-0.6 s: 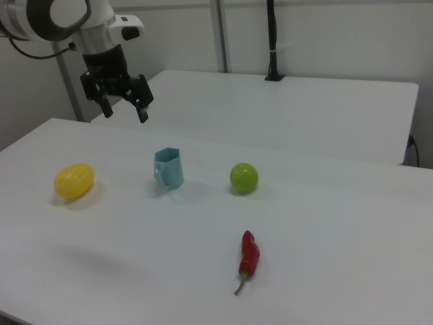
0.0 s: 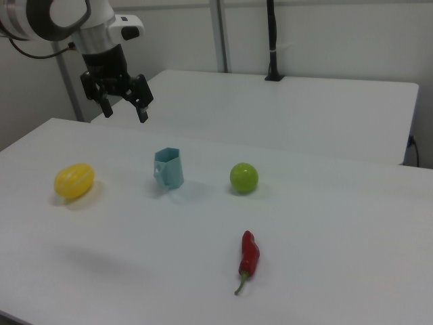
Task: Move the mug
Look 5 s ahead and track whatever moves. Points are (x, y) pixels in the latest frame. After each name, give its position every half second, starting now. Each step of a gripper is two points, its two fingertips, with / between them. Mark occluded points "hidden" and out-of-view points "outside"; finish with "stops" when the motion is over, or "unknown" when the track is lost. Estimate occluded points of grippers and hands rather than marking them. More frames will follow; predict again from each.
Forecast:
gripper: (144, 120)/(112, 116) (141, 125)/(109, 120) (146, 128)/(115, 123) (143, 139)/(115, 132) (157, 152)/(132, 144) (164, 169)/(140, 161) (168, 178)/(148, 171) (166, 183)/(150, 178) (165, 186)/(154, 183) (166, 182)/(157, 180) (165, 181)/(159, 180)

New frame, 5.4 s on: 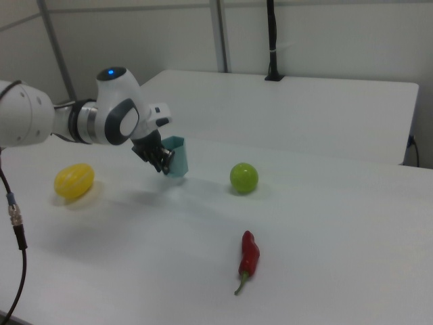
light blue hexagonal mug: (174, 157) (159, 166) (145, 175) (131, 184) (134, 209) (137, 227) stops
gripper: (167, 171)/(161, 170) (156, 139)/(149, 137) (132, 141)/(125, 140) (120, 195)/(112, 194) (125, 234)/(118, 232) (128, 243)/(121, 242) (129, 244)/(121, 242) (132, 244)/(118, 241) (137, 244)/(108, 236) (126, 176)/(99, 167) (100, 118)/(73, 107)

